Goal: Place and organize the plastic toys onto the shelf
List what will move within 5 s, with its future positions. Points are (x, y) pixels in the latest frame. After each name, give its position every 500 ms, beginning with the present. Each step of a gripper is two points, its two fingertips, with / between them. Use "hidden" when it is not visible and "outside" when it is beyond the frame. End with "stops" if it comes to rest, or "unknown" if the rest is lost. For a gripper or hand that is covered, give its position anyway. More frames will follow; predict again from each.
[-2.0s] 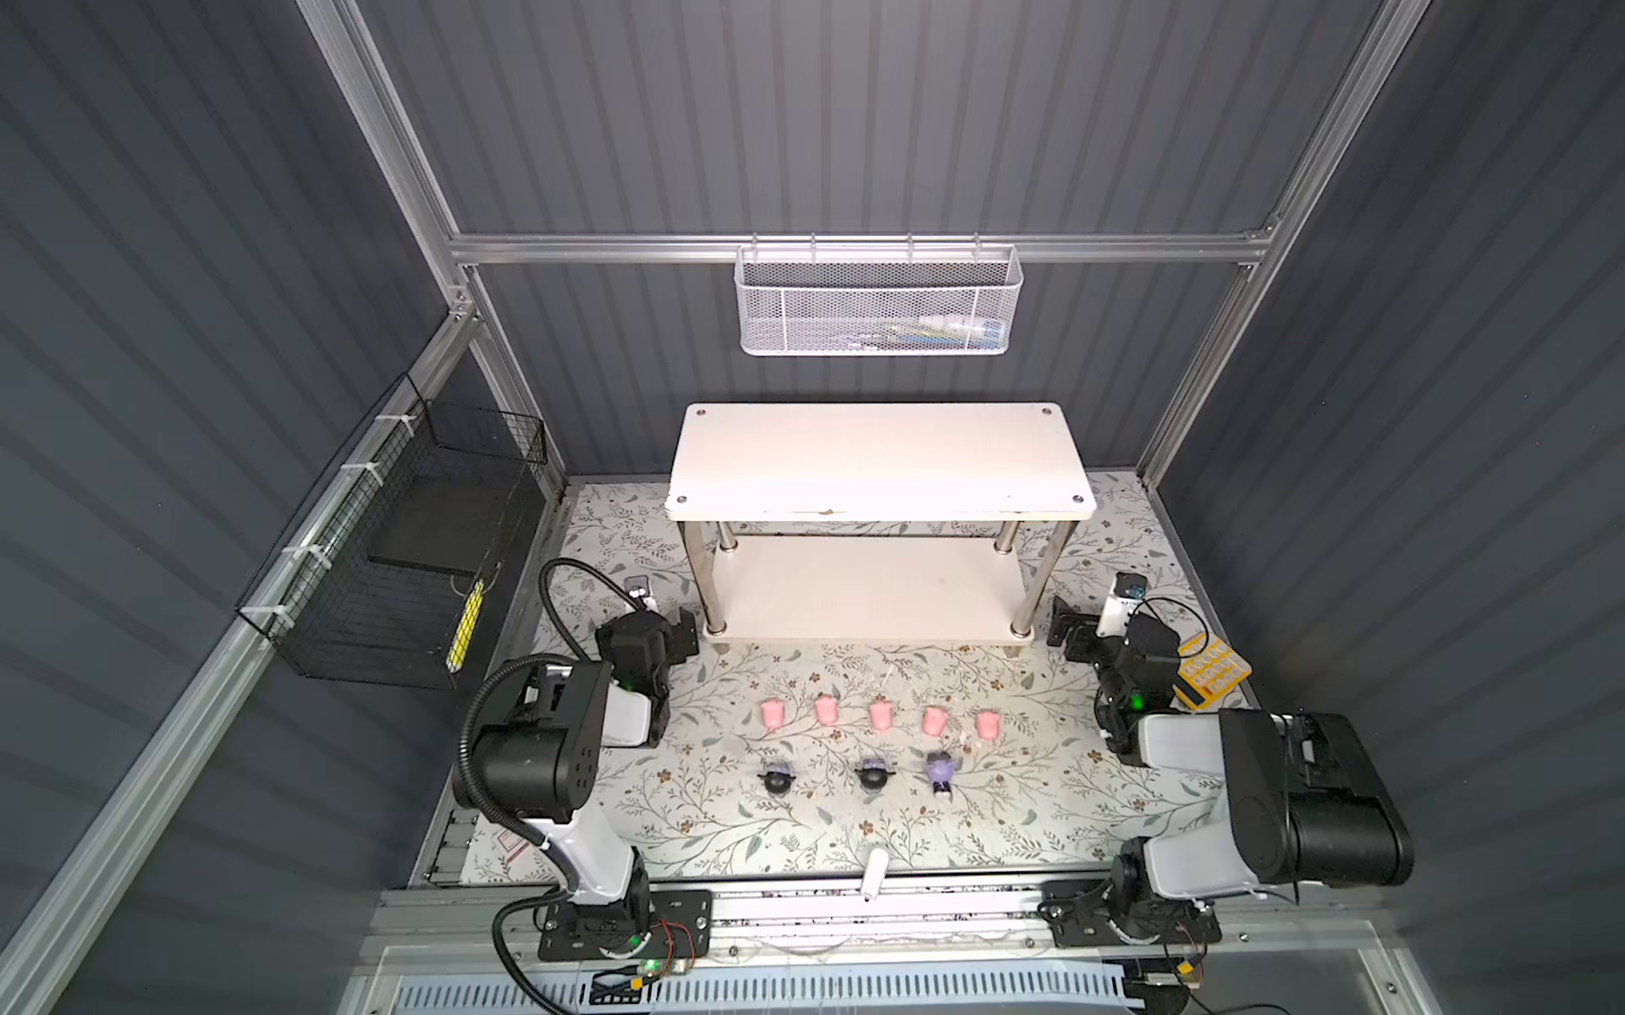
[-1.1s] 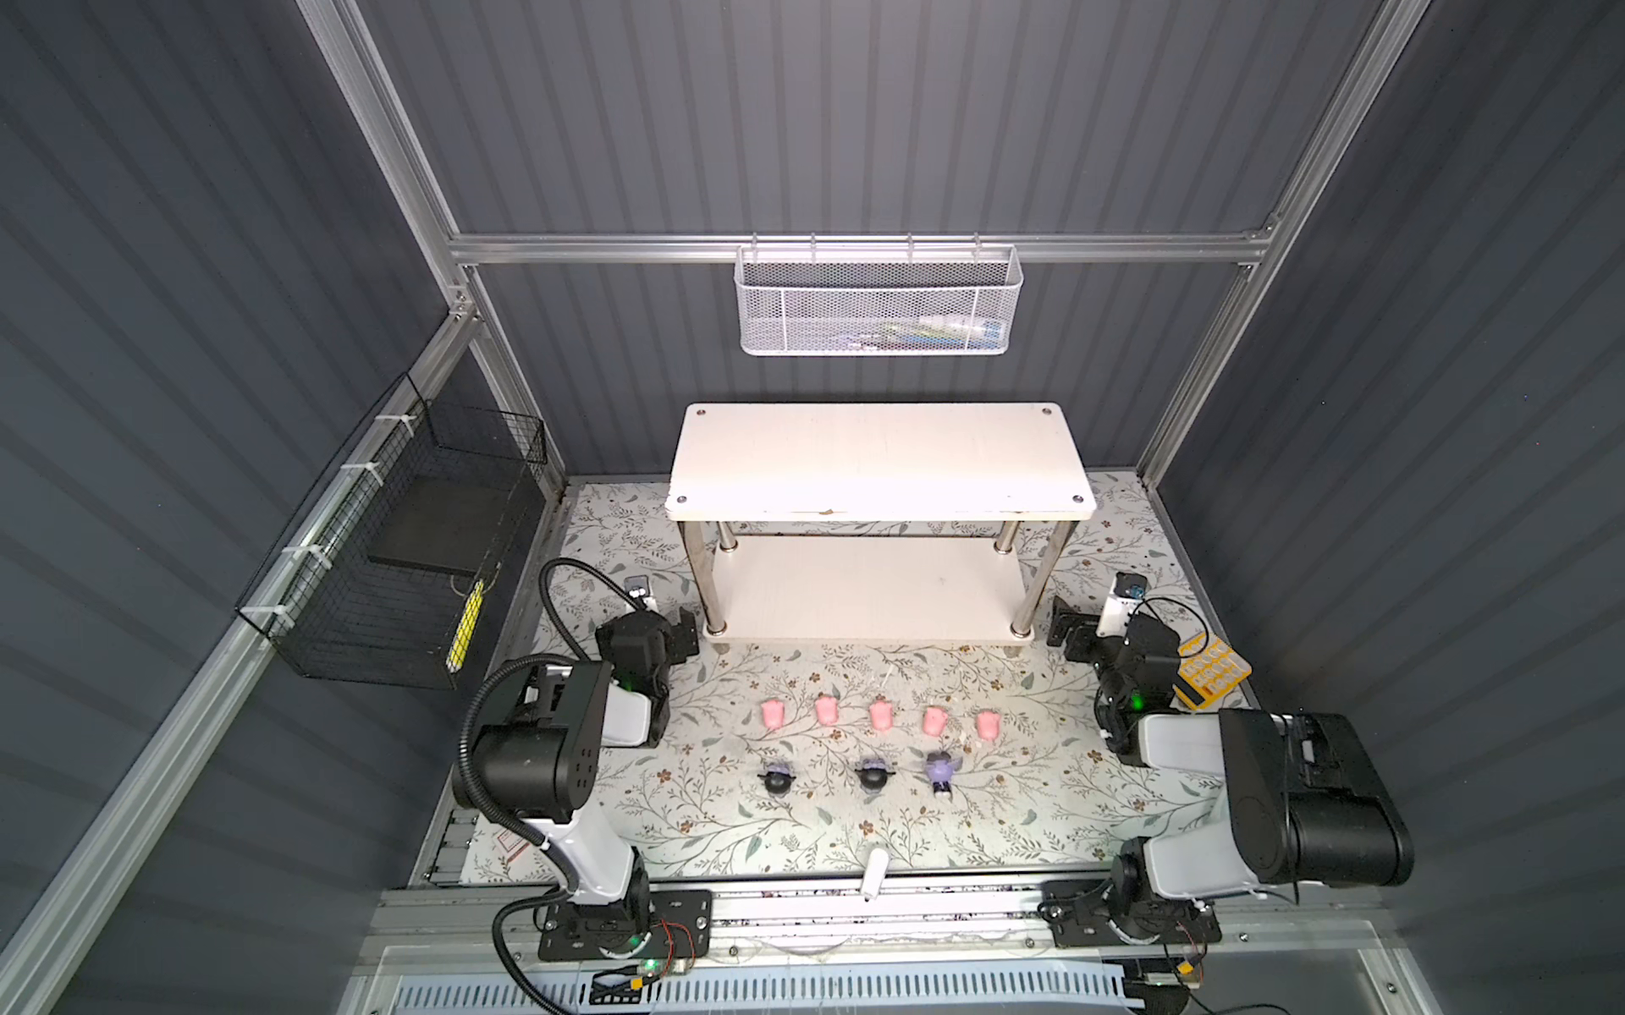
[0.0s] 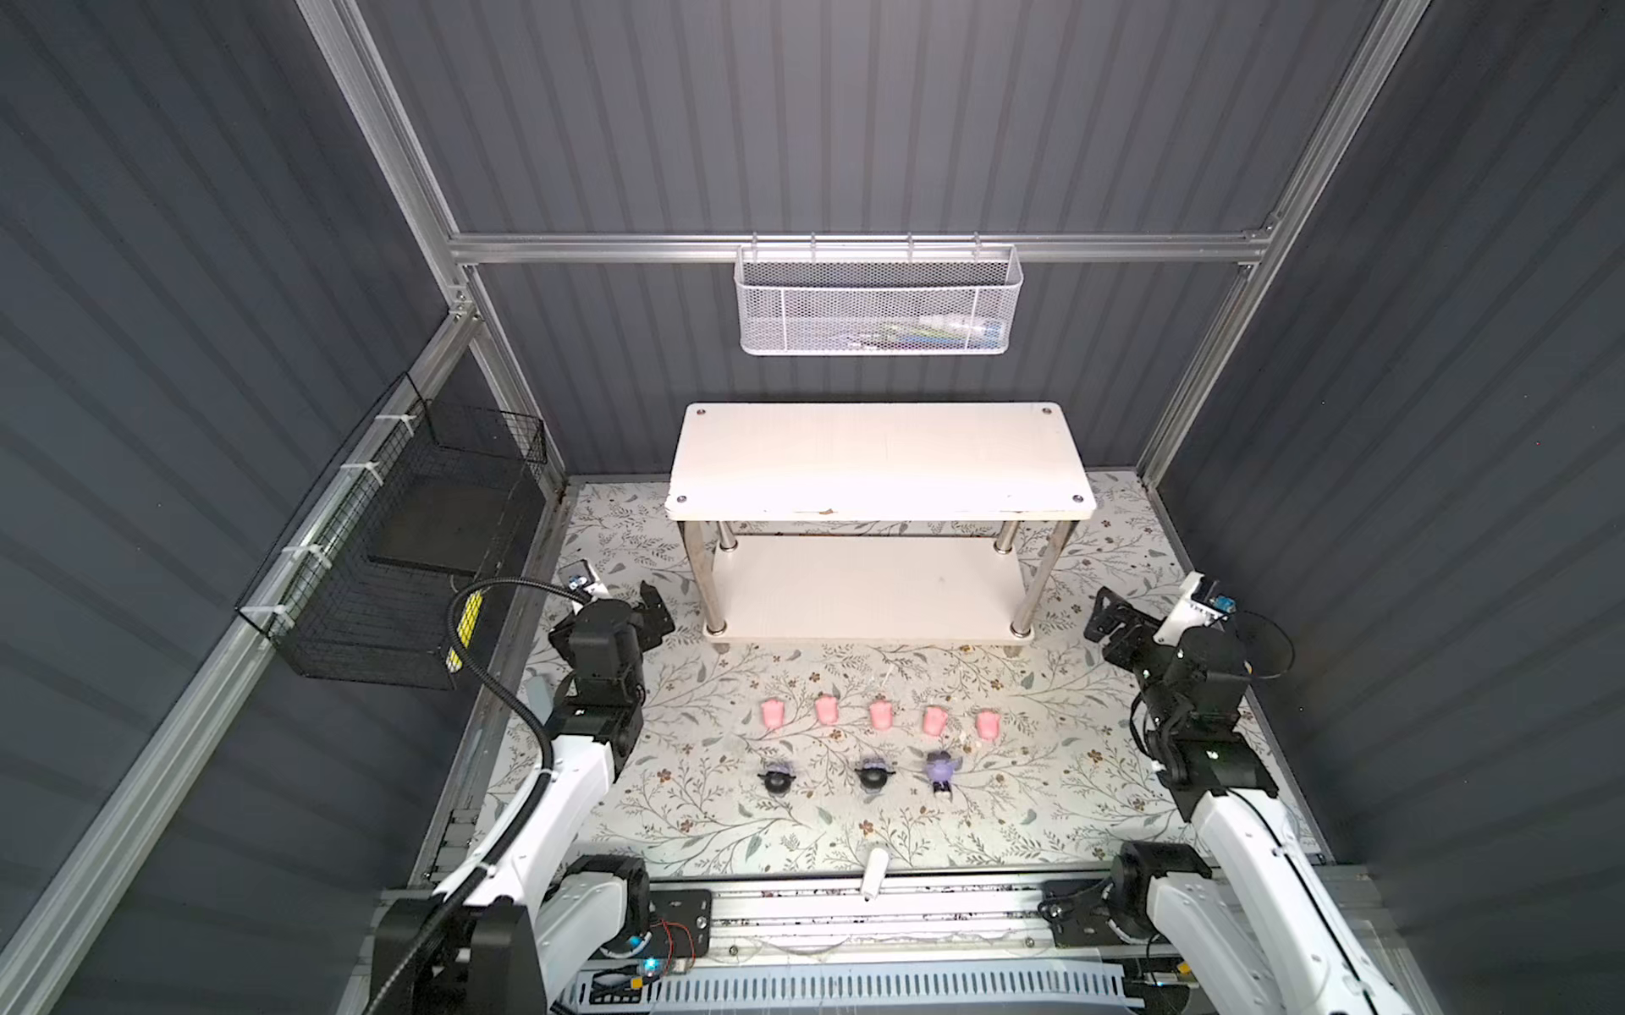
robot's left gripper: (581, 612)/(645, 585) (598, 655)/(655, 621) (616, 680)/(674, 646) (619, 683)/(677, 650) stops
robot's right gripper: (1101, 592)/(1160, 620) (1057, 655)/(1107, 684) (969, 748)/(1024, 752) (919, 786)/(973, 771) (920, 780)/(962, 768) (919, 781)/(958, 770) (924, 777)/(949, 770) (927, 777)/(951, 770) (935, 733)/(959, 726) (949, 673)/(972, 667) (949, 627)/(972, 621)

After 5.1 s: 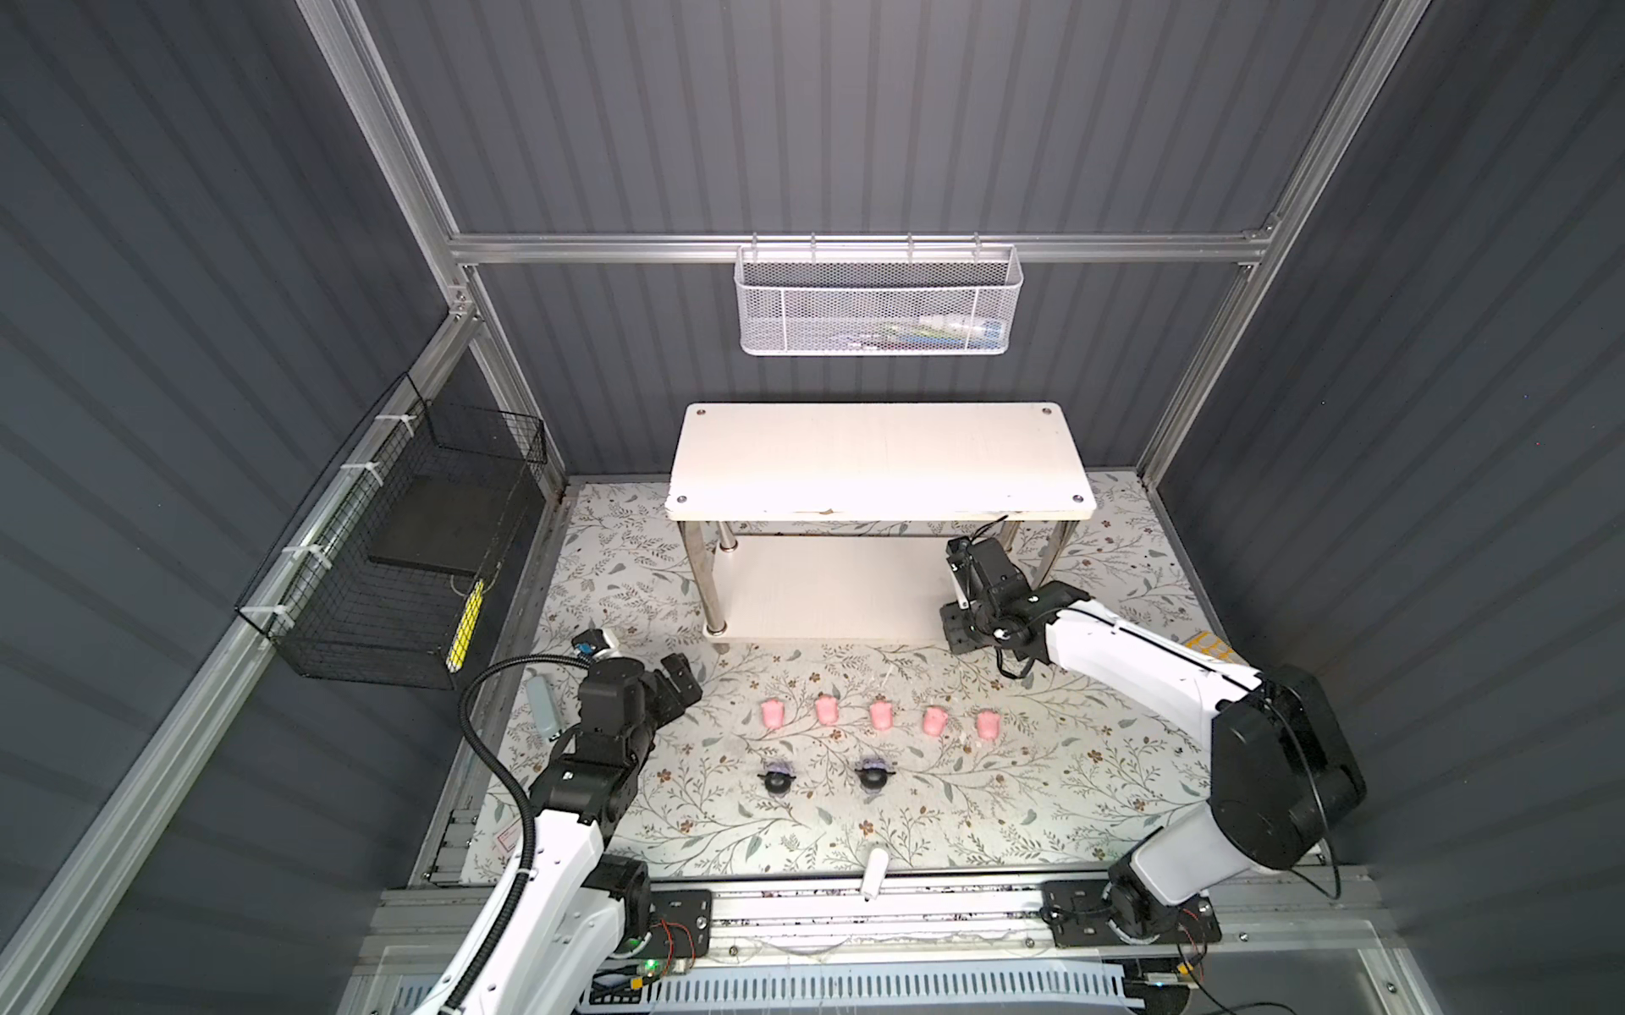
robot's right gripper: (950, 624)/(973, 618) (950, 611)/(972, 605) (949, 605)/(971, 599) (947, 604)/(976, 597) (945, 600)/(982, 592) (941, 617)/(979, 610) (905, 687)/(942, 672) (873, 767)/(920, 742) (856, 794)/(909, 769) (850, 794)/(905, 771) (849, 787)/(893, 769)

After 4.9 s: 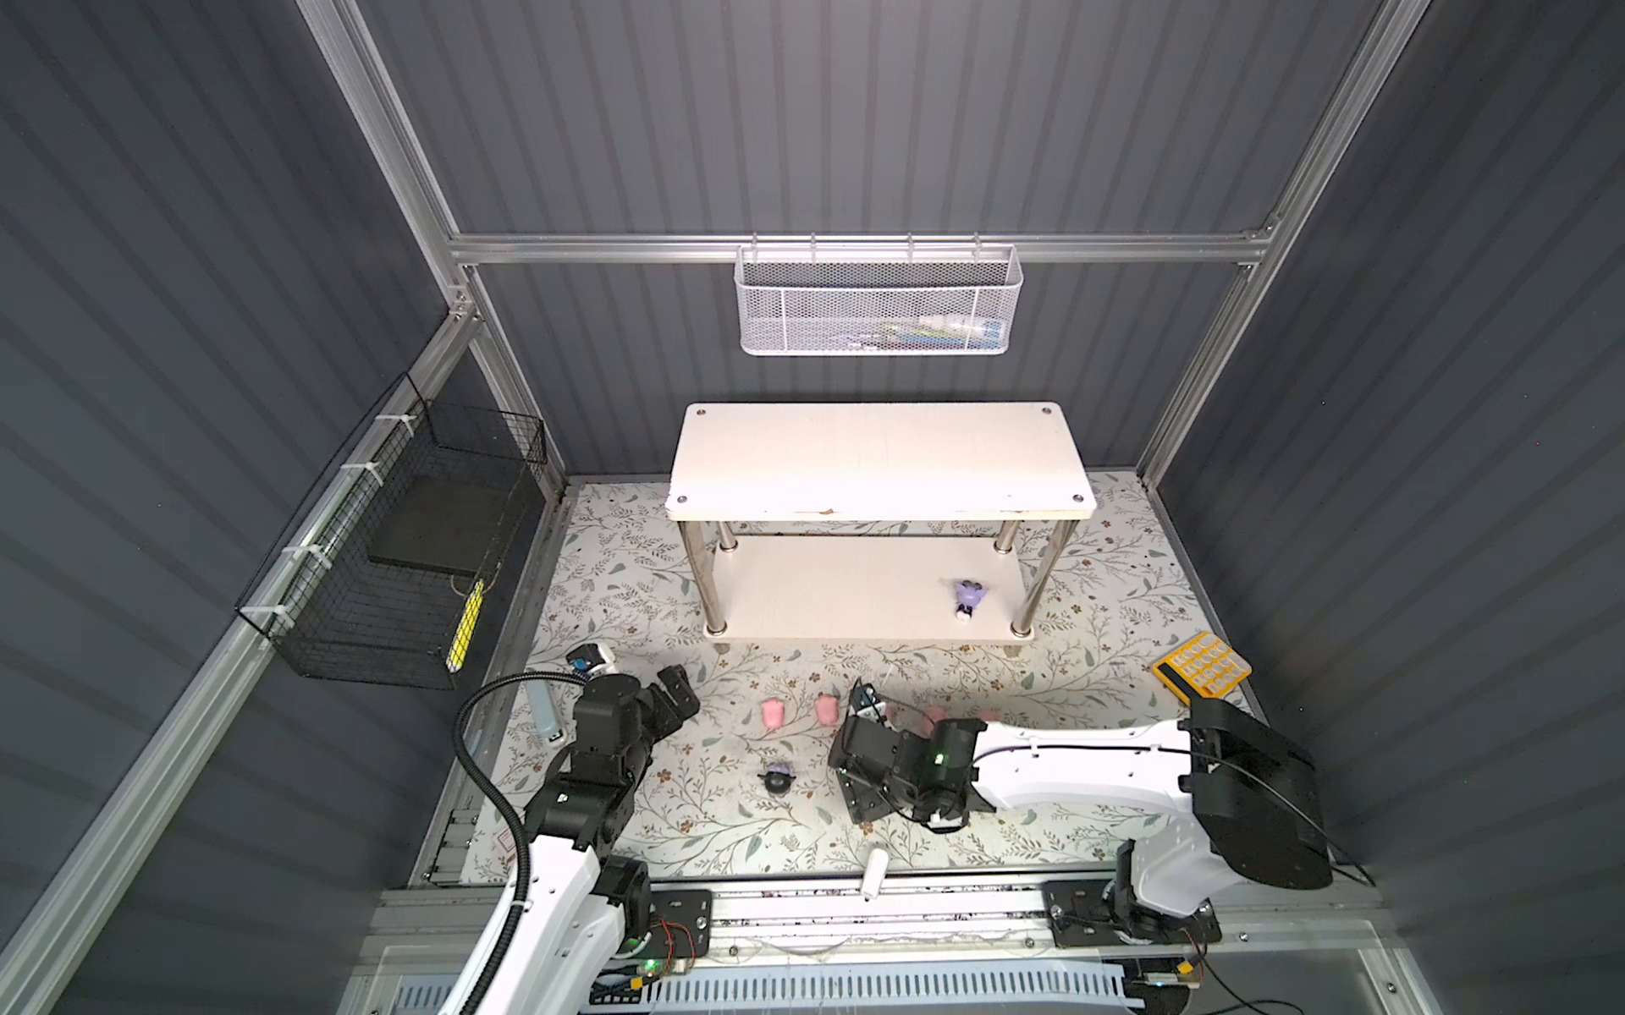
robot's right gripper: (846, 789)/(894, 769) (851, 785)/(886, 771) (856, 783)/(882, 772) (875, 743)/(901, 731) (899, 647)/(924, 636) (889, 623)/(912, 611) (877, 614)/(899, 602) stops

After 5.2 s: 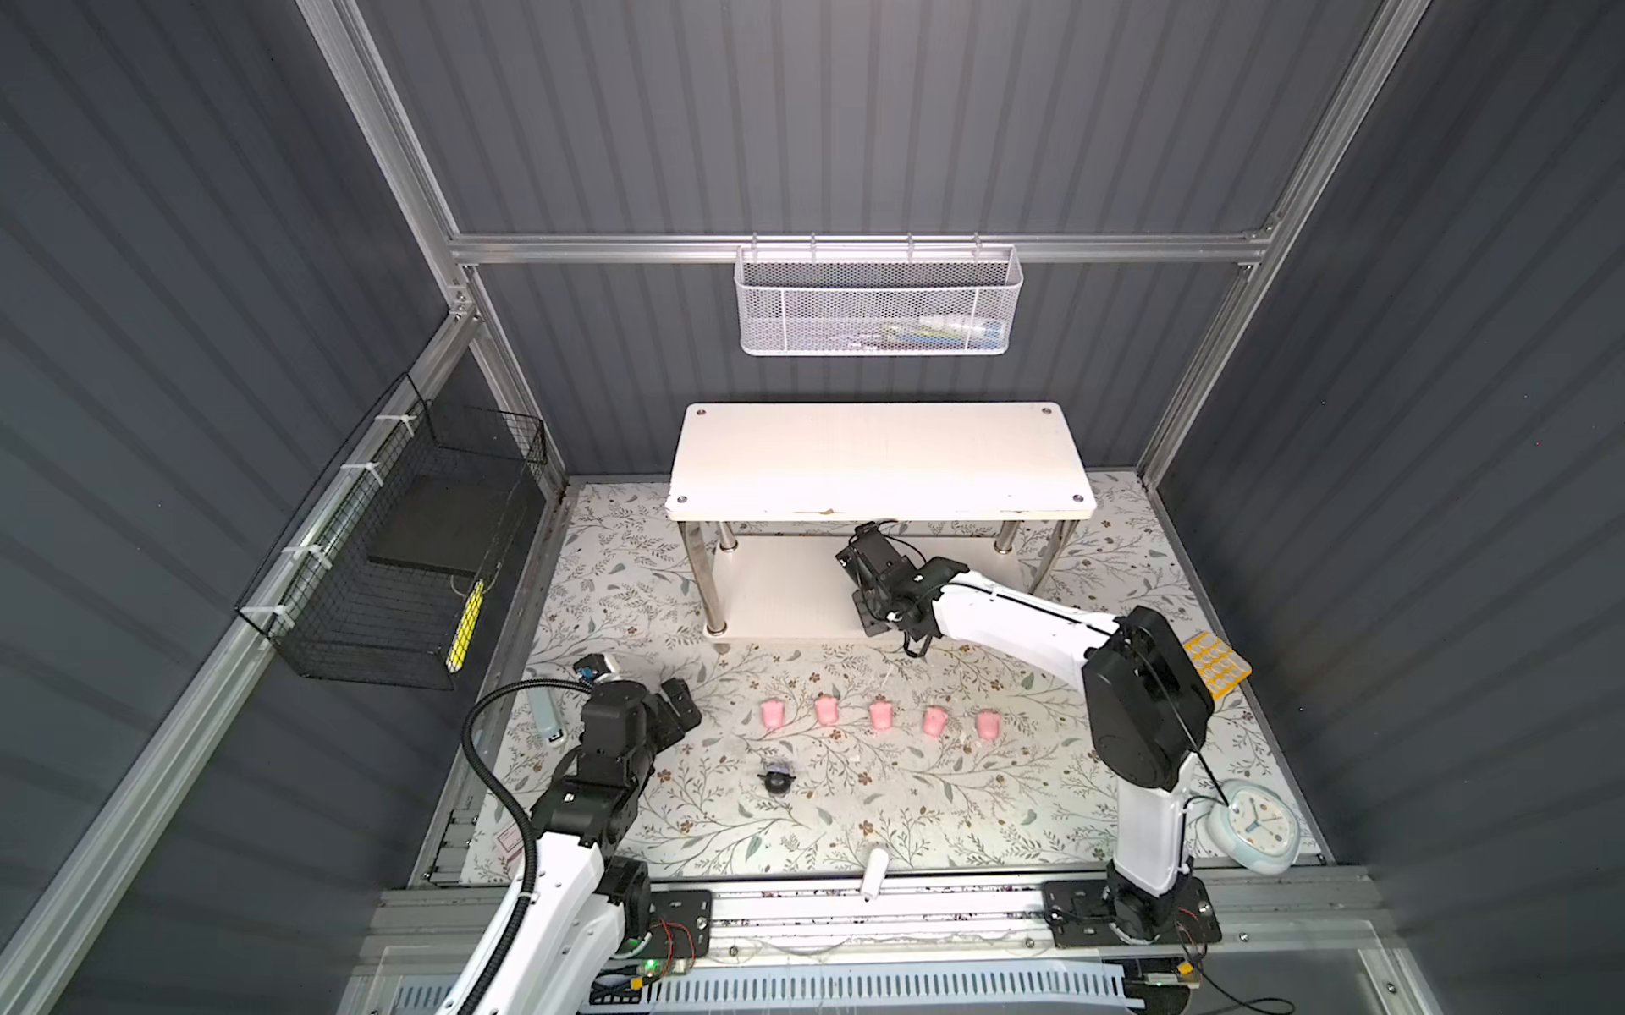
robot's left gripper: (628, 717)/(685, 684) (628, 718)/(685, 685) (628, 717)/(684, 684) (628, 714)/(686, 683) (624, 697)/(682, 669) (655, 675)/(717, 654) (702, 652)/(771, 649) (734, 722)/(807, 733) (743, 771)/(816, 778) (735, 786)/(806, 792) (747, 791)/(817, 797)
robot's right gripper: (872, 605)/(899, 595) (871, 607)/(903, 596) (875, 610)/(913, 599) (881, 634)/(922, 624) (909, 666)/(952, 657) (917, 664)/(962, 656) (916, 667)/(961, 659) (918, 669)/(963, 662) (919, 675)/(965, 667) stops

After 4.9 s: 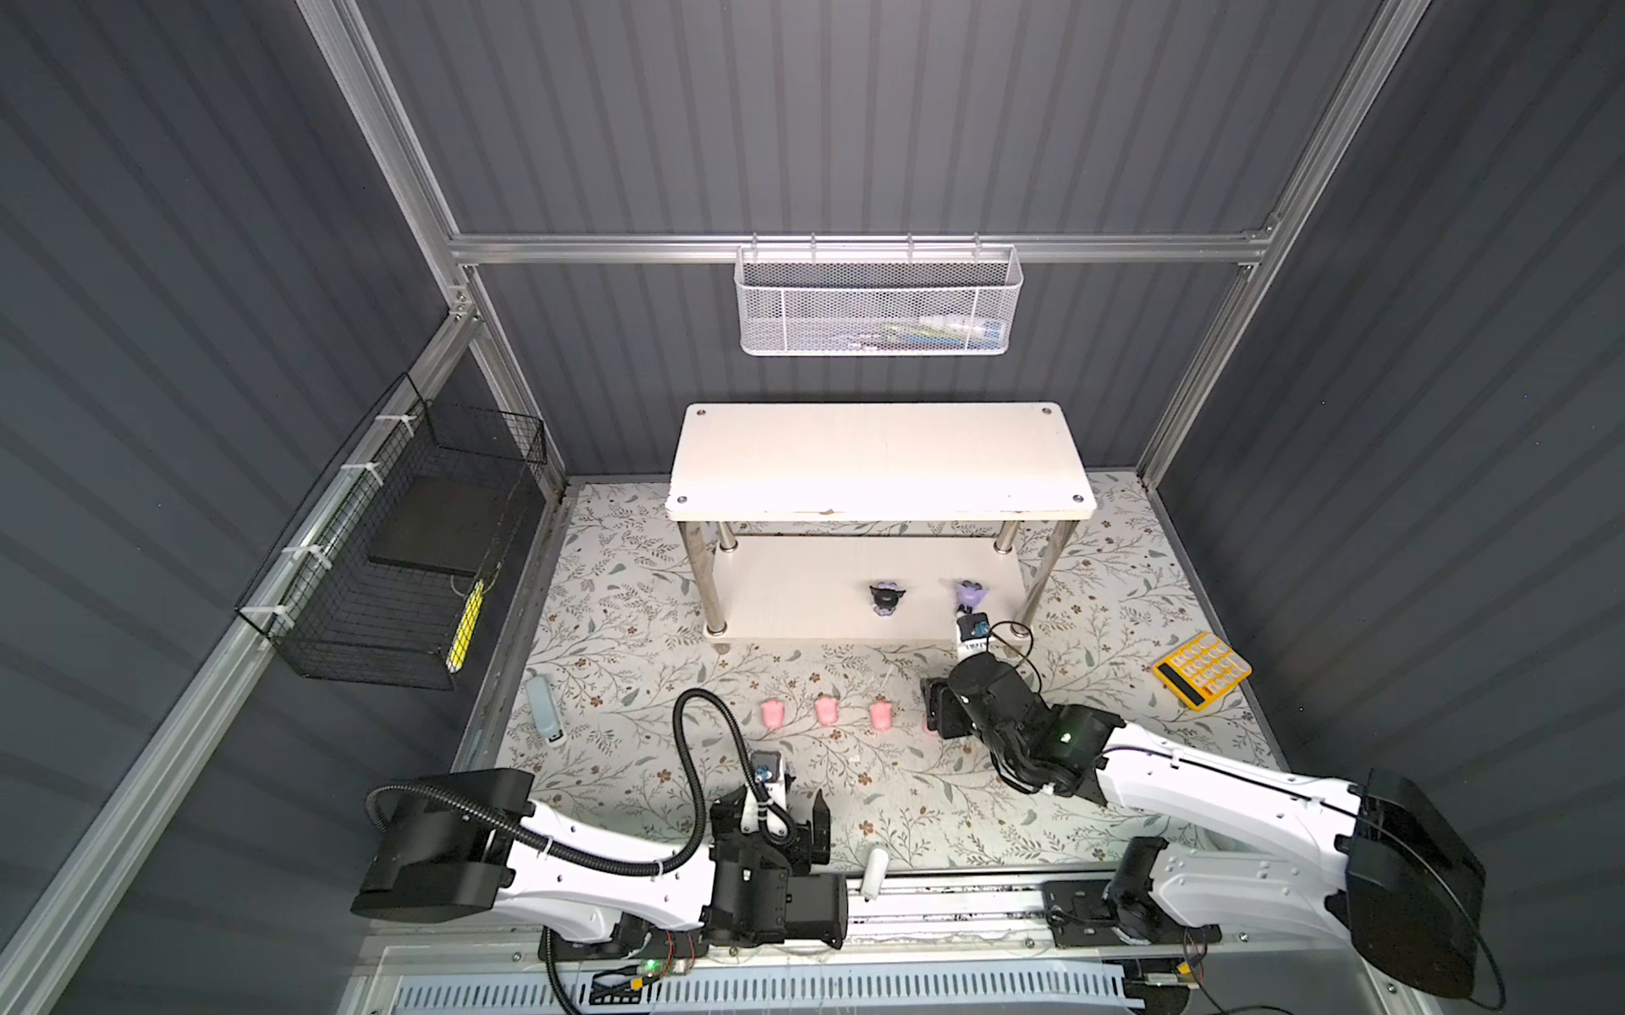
robot's left gripper: (749, 790)/(819, 796) (739, 788)/(807, 789) (747, 777)/(812, 780) (749, 774)/(809, 776) (755, 772)/(806, 774) (760, 770)/(800, 772) stops

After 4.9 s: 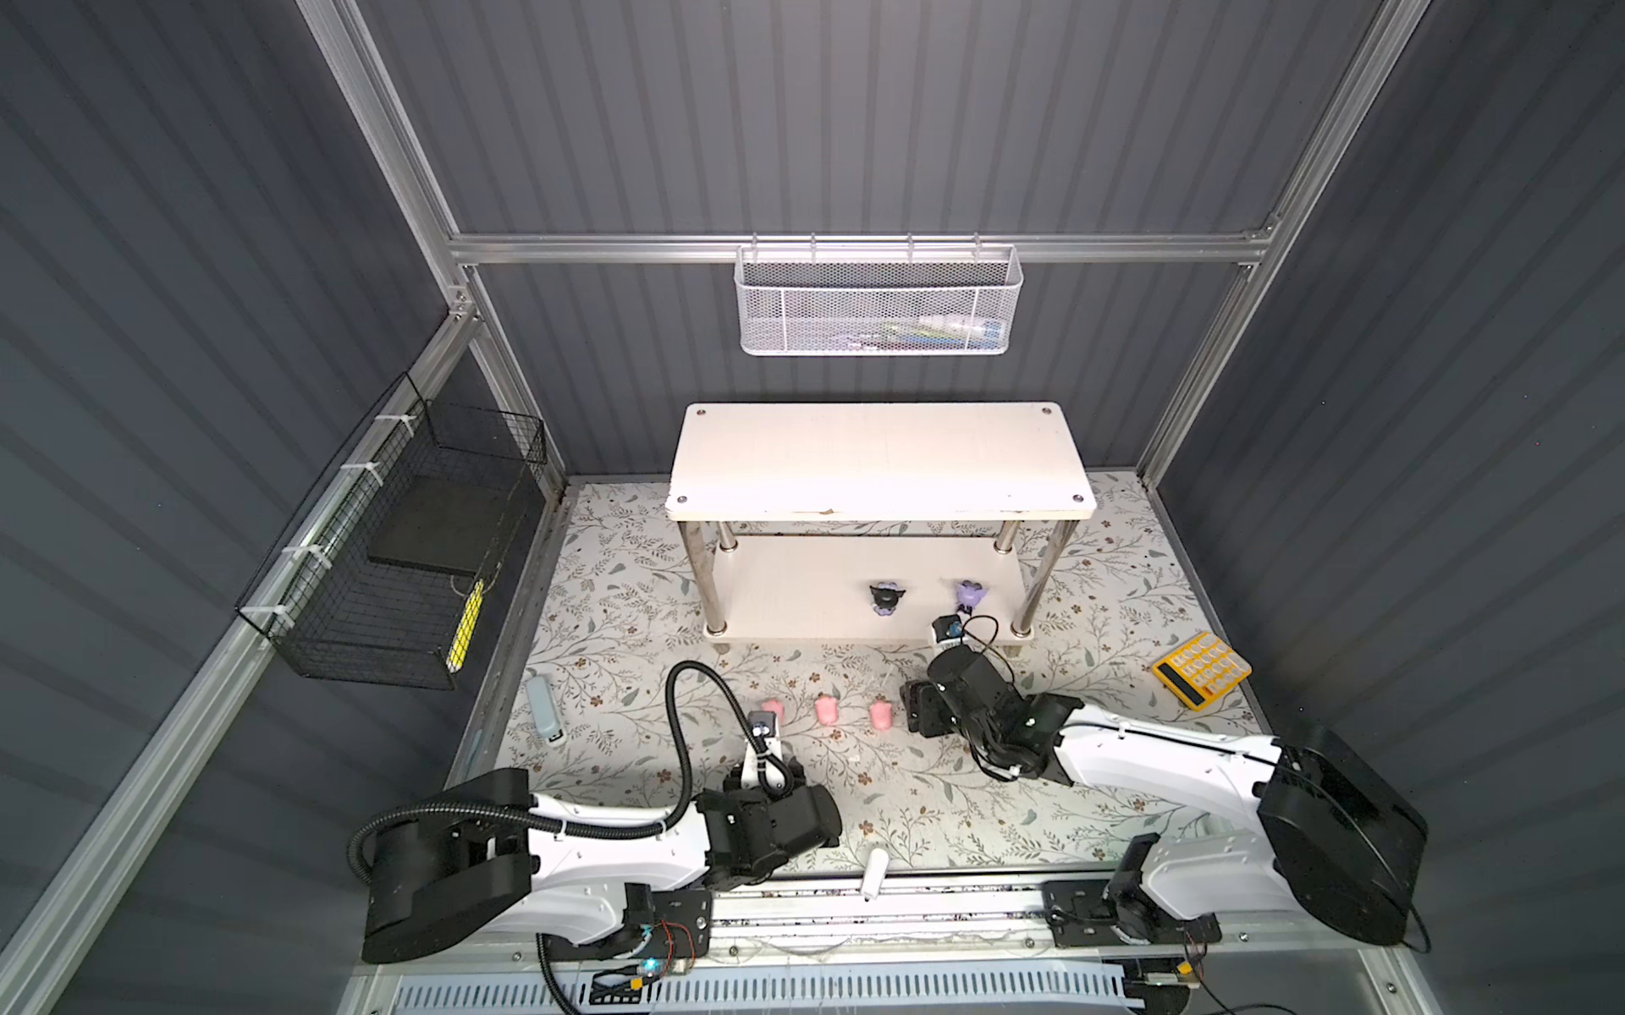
robot's left gripper: (762, 761)/(794, 761) (766, 761)/(791, 762) (769, 759)/(793, 760) (782, 739)/(808, 740) (787, 689)/(813, 687) (789, 633)/(813, 630) (789, 602)/(811, 597) (791, 592)/(812, 586) stops
robot's right gripper: (901, 691)/(945, 684) (899, 689)/(943, 681) (899, 689)/(942, 681) (900, 687)/(943, 680) (914, 673)/(960, 666) (947, 669)/(994, 661) (966, 667)/(1016, 658) stops

